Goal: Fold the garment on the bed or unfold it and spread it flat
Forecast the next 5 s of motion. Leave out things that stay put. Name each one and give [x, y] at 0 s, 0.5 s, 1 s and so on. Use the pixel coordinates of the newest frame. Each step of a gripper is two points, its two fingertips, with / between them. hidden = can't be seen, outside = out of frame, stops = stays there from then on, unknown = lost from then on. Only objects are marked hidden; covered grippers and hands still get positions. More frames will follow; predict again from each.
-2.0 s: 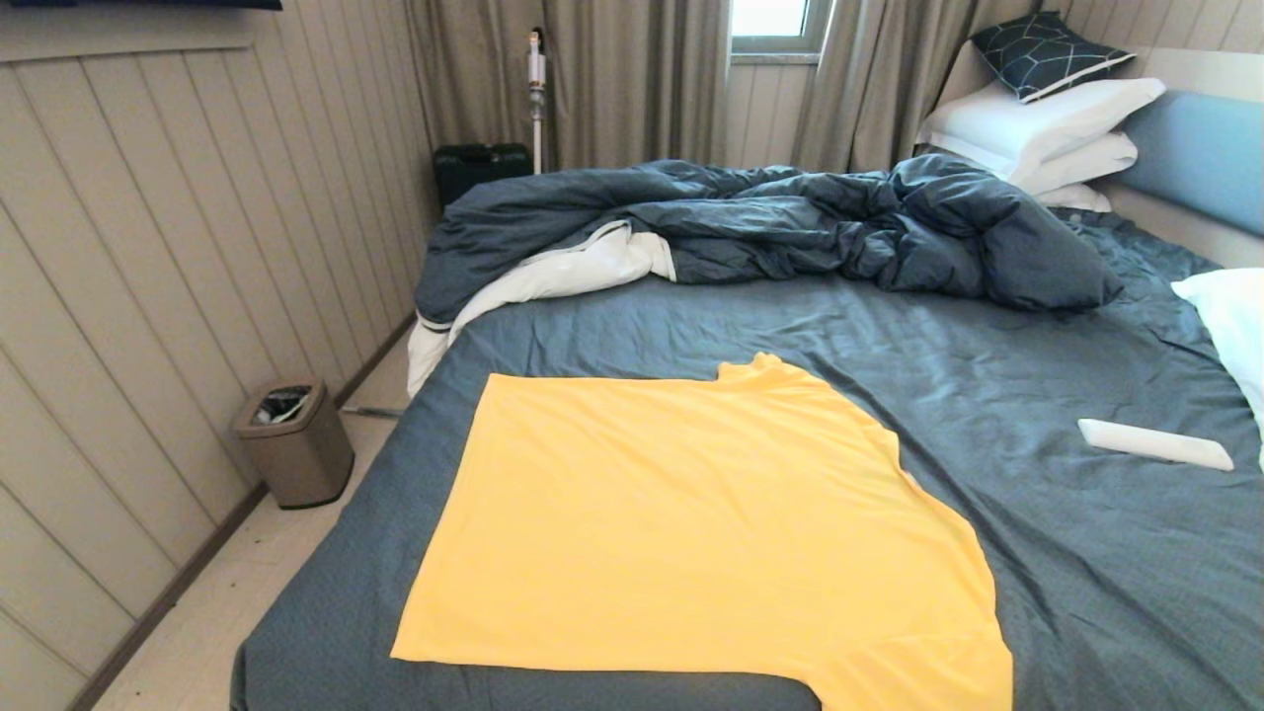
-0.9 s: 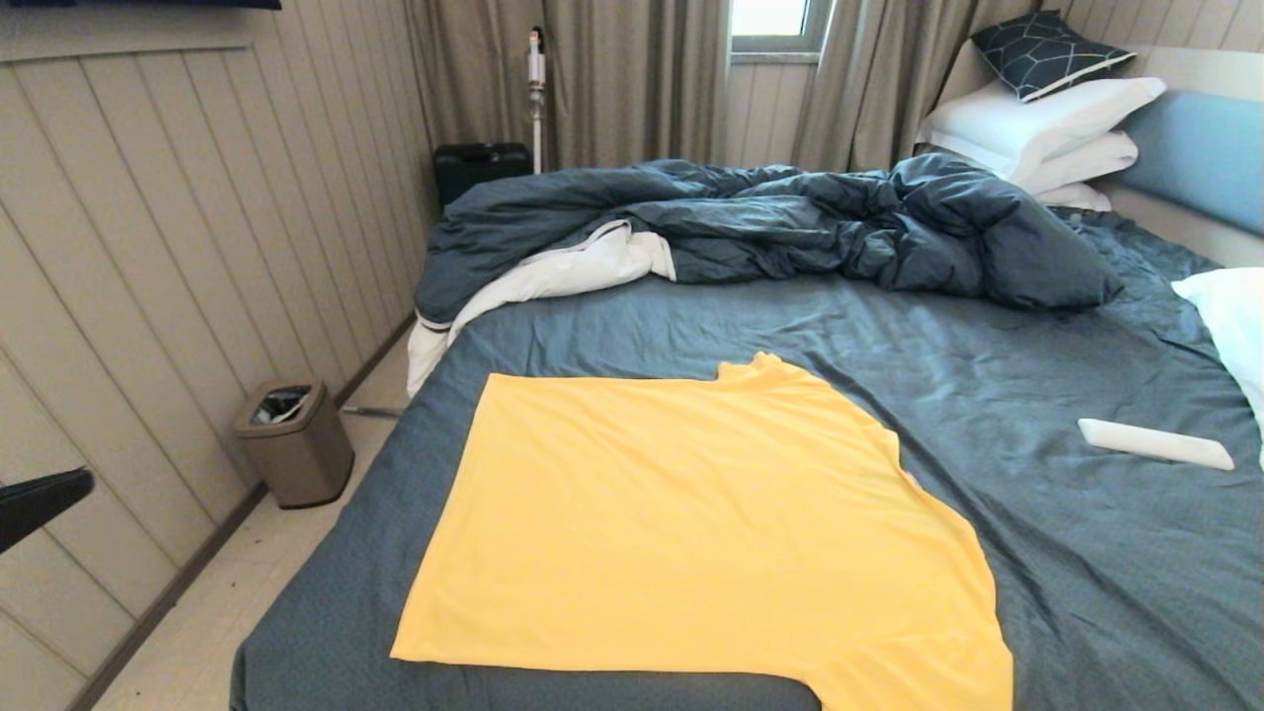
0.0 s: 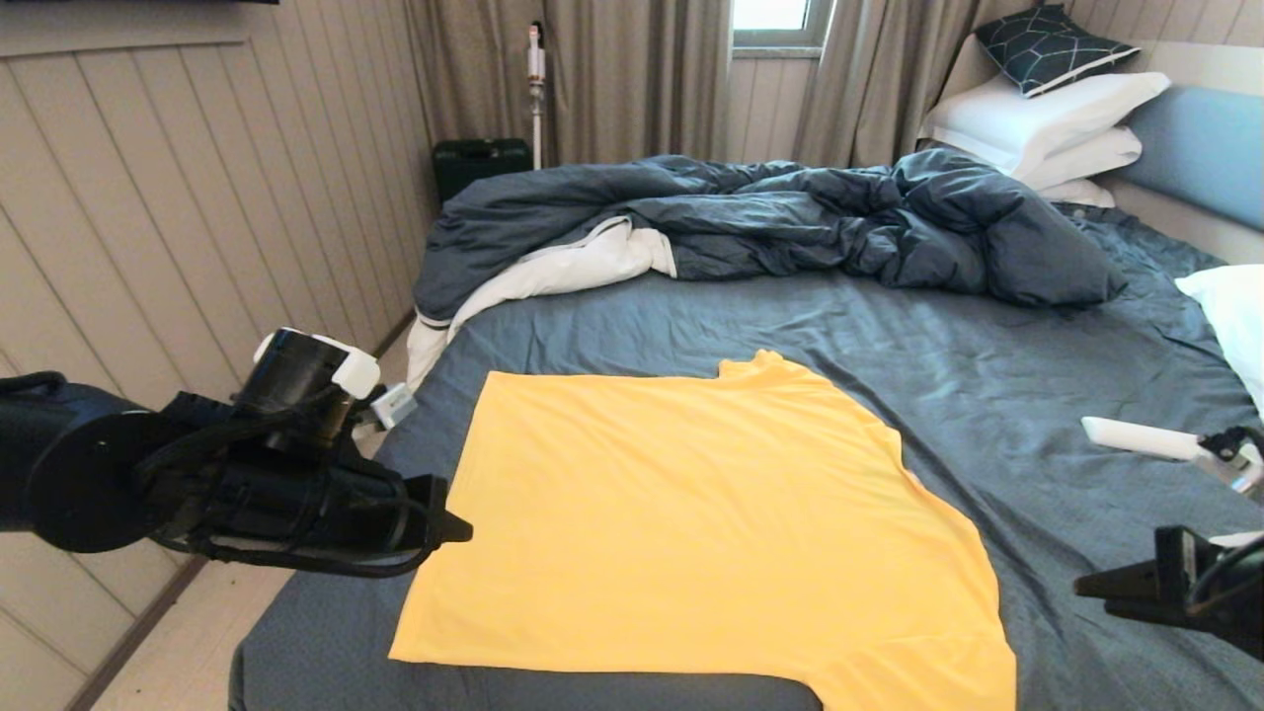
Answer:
robot's left gripper: [438, 538]/[463, 535] [453, 540]/[515, 528] [446, 570]/[523, 557] [449, 561]/[529, 546] [449, 562]/[531, 546] [453, 551]/[535, 535] [454, 545]/[536, 529] [454, 544]/[536, 528] [453, 544]/[534, 527] [449, 543]/[530, 526] [418, 558]/[499, 535]
robot's right gripper: [1073, 589]/[1104, 606] [1044, 573]/[1114, 611] [1028, 603]/[1112, 650] [983, 685]/outside outside outside outside outside outside outside [973, 709]/outside

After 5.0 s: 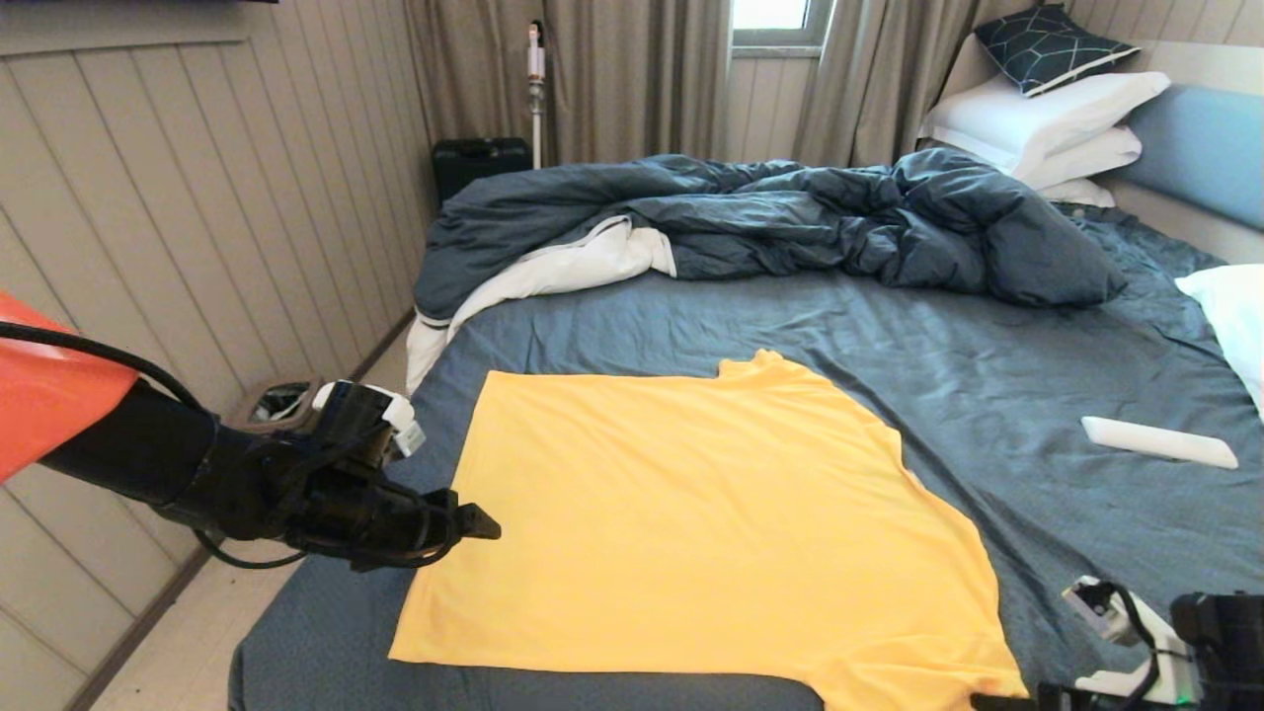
robot's left gripper: [418, 558]/[499, 535] [377, 570]/[460, 542] [357, 599]/[443, 572] [367, 655]/[458, 636] [393, 656]/[484, 639] [404, 662]/[494, 646] [437, 658]/[464, 653] [436, 665]/[438, 665] [412, 704]/[415, 704] outside outside
robot's right gripper: [973, 709]/outside [972, 683]/[975, 684] [979, 656]/[982, 657] [983, 654]/[985, 655] [982, 652]/[985, 653] [981, 651]/[984, 652] [981, 652]/[983, 653] [987, 662]/[990, 663] [1005, 696]/[1007, 697] outside outside

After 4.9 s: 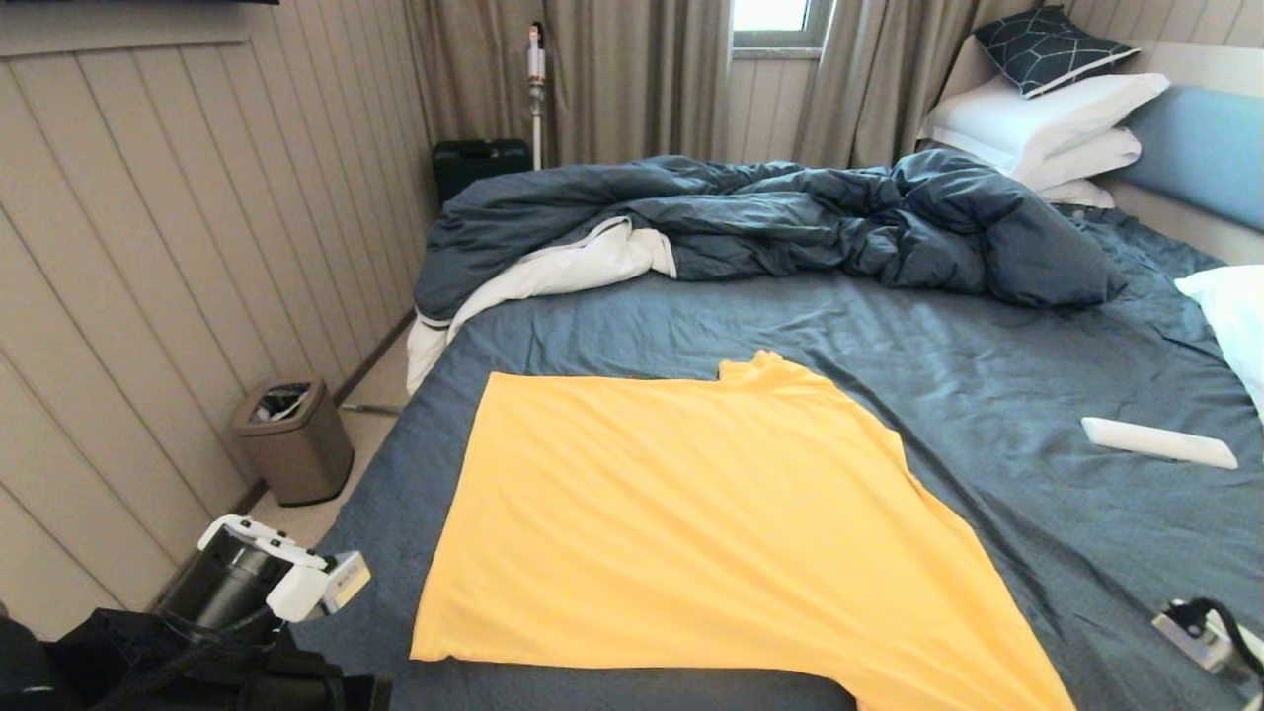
robot's left gripper: outside outside outside outside outside [406, 699]/[466, 695] [411, 683]/[490, 675] [423, 664]/[508, 654] [446, 664]/[483, 660] [463, 659]/[465, 658] [425, 694]/[427, 694]

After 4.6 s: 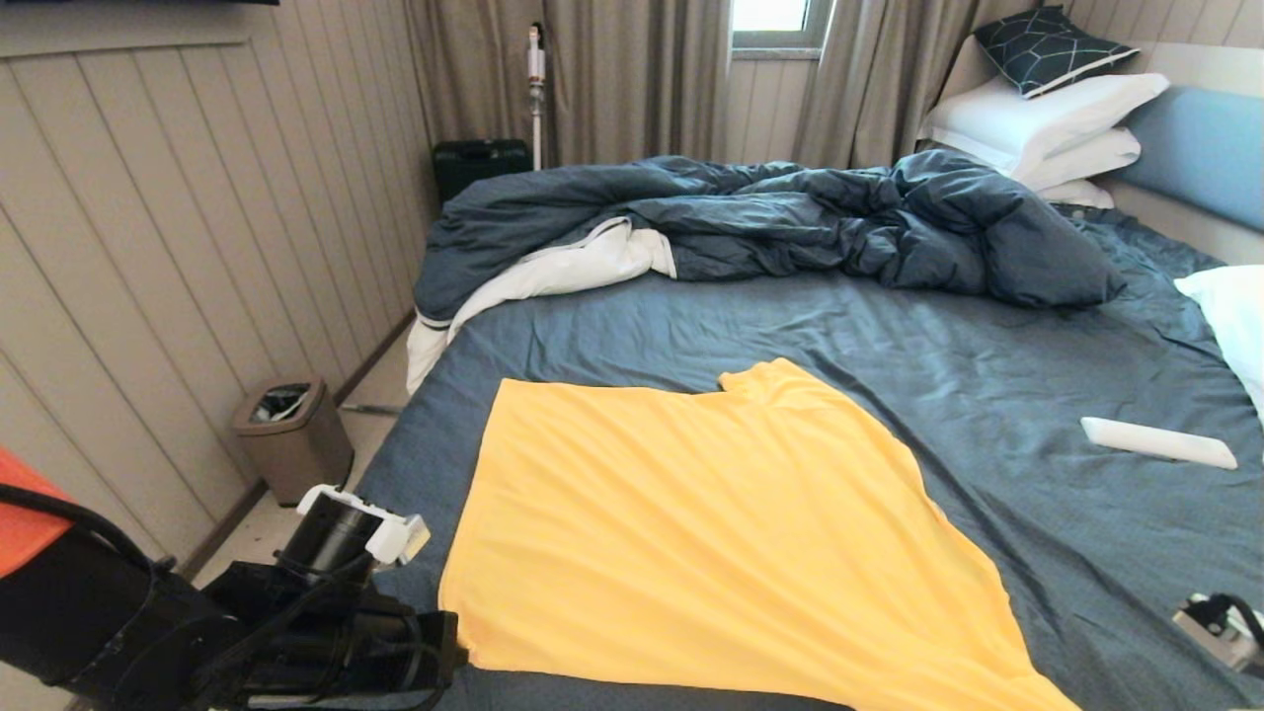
robot's left gripper: [459, 661]/[461, 660] [418, 700]/[420, 700] [412, 708]/[418, 708] [416, 695]/[475, 689] [422, 685]/[500, 676] [444, 679]/[529, 667] [461, 680]/[519, 673] [489, 675]/[490, 675] [470, 674]/[472, 674] [425, 690]/[459, 678] [418, 684]/[487, 655]

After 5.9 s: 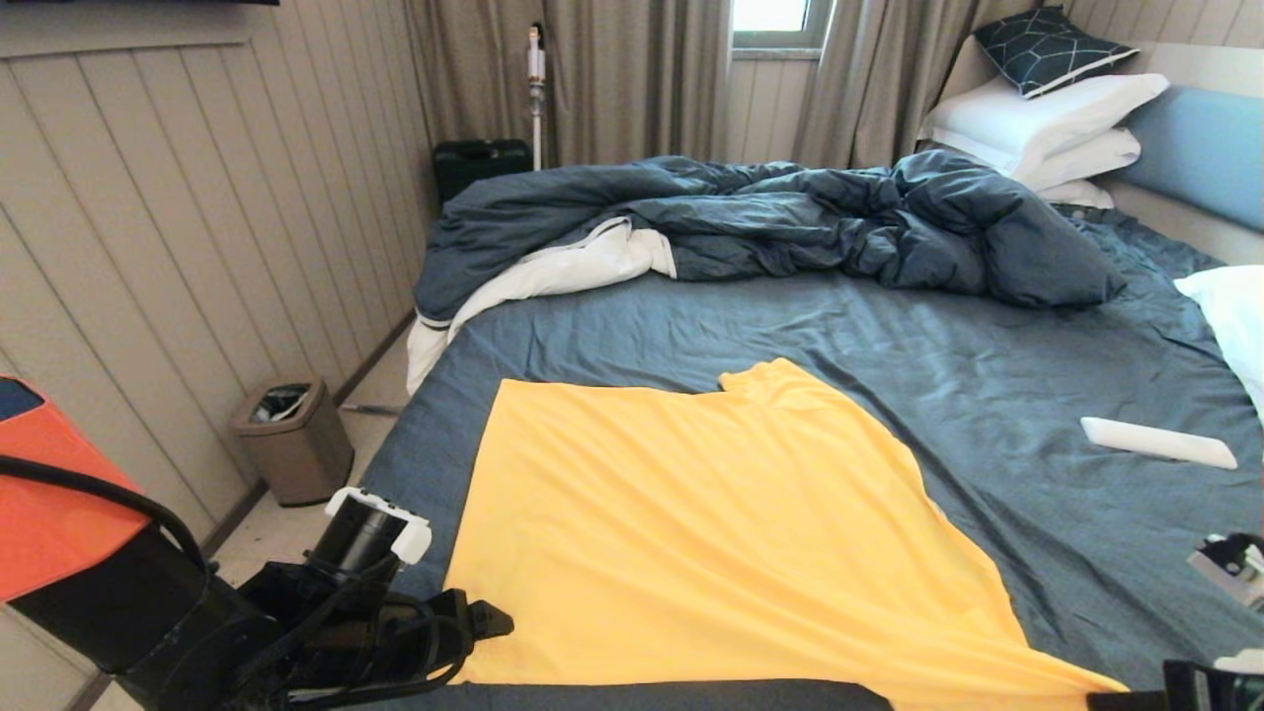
yellow T-shirt: [733, 555] [733, 555] [733, 555] [731, 565] [731, 585] [728, 601] [725, 610] [722, 589] [724, 559] [724, 547] [723, 545]
robot's left gripper: [424, 666]/[509, 627] [451, 655]/[494, 634] [469, 650]/[471, 649] [445, 687]/[446, 686] outside outside outside [415, 705]/[417, 704] [421, 632]/[423, 631] [428, 606]/[430, 605] [442, 594]/[444, 593]
robot's right gripper: [1093, 708]/[1097, 709] [1092, 707]/[1096, 708] [1092, 709]/outside outside outside outside outside outside [1085, 700]/[1088, 701] [1040, 667]/[1043, 668] [1024, 633]/[1027, 633]

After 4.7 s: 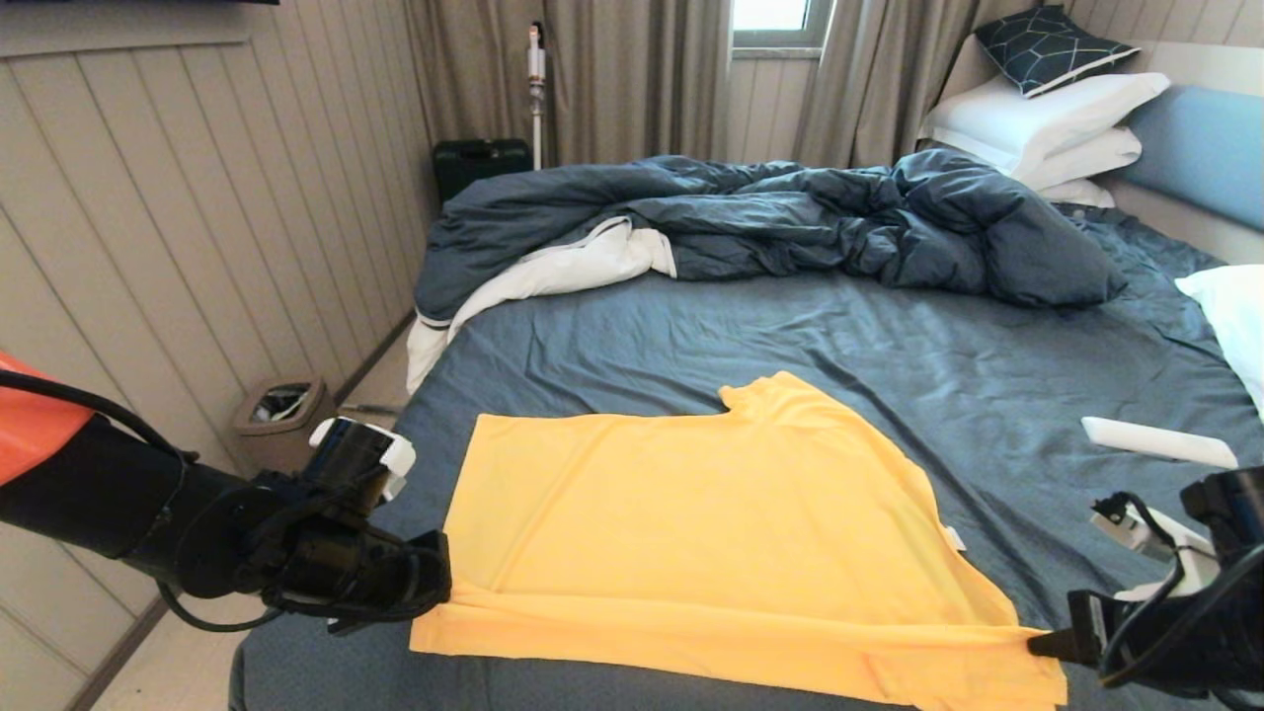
robot's left gripper: [437, 599]/[439, 598] [443, 595]/[445, 595] [440, 590]/[442, 589] [446, 582]/[447, 581] [449, 579]/[451, 579] [439, 582]/[465, 571] [416, 569]/[478, 542] [399, 562]/[477, 526] [366, 562]/[419, 542] [308, 626]/[311, 625] [308, 601]/[310, 600]
robot's right gripper: [1032, 652]/[1035, 653] [1016, 627]/[1019, 628] [998, 612]/[1001, 613] [986, 606]/[988, 607] [982, 605]/[985, 606] [962, 599]/[1003, 611] [954, 589]/[1023, 609] [960, 583]/[1042, 606] [1019, 631]/[1070, 642] [1034, 677]/[1037, 677] [978, 664]/[981, 664]

